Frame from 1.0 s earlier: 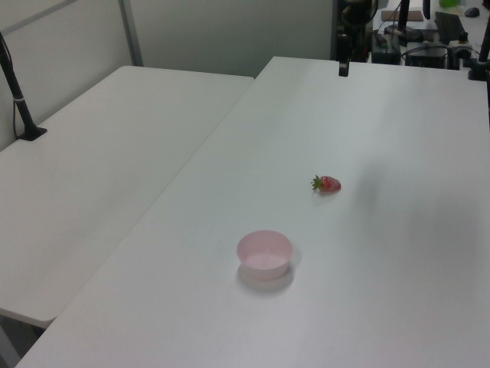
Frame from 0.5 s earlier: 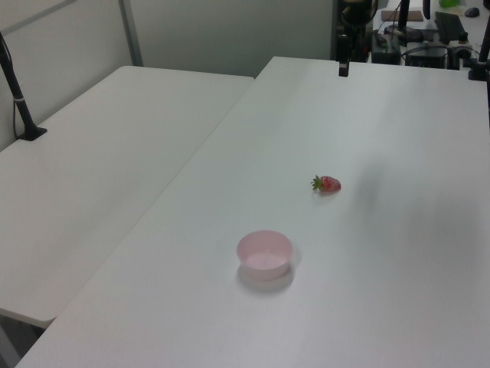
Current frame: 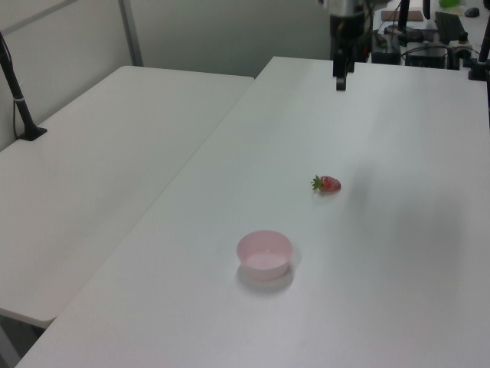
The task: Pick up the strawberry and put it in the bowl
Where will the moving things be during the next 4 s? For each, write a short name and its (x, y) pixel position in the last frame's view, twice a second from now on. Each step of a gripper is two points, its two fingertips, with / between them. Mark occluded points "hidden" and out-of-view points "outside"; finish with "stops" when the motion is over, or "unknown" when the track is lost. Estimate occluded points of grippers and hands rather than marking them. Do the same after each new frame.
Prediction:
red strawberry: (328, 184) (328, 184) (329, 181) (327, 178) (320, 171) (302, 164) (279, 204) (267, 260) (266, 258)
black robot gripper: (341, 90)/(338, 76) (333, 158)/(330, 147) (334, 188)/(329, 176) (328, 190)/(325, 178) (320, 180)/(318, 169) (300, 173)/(299, 162) (274, 213)/(274, 201) (259, 255)/(259, 243) (256, 212)/(253, 199)

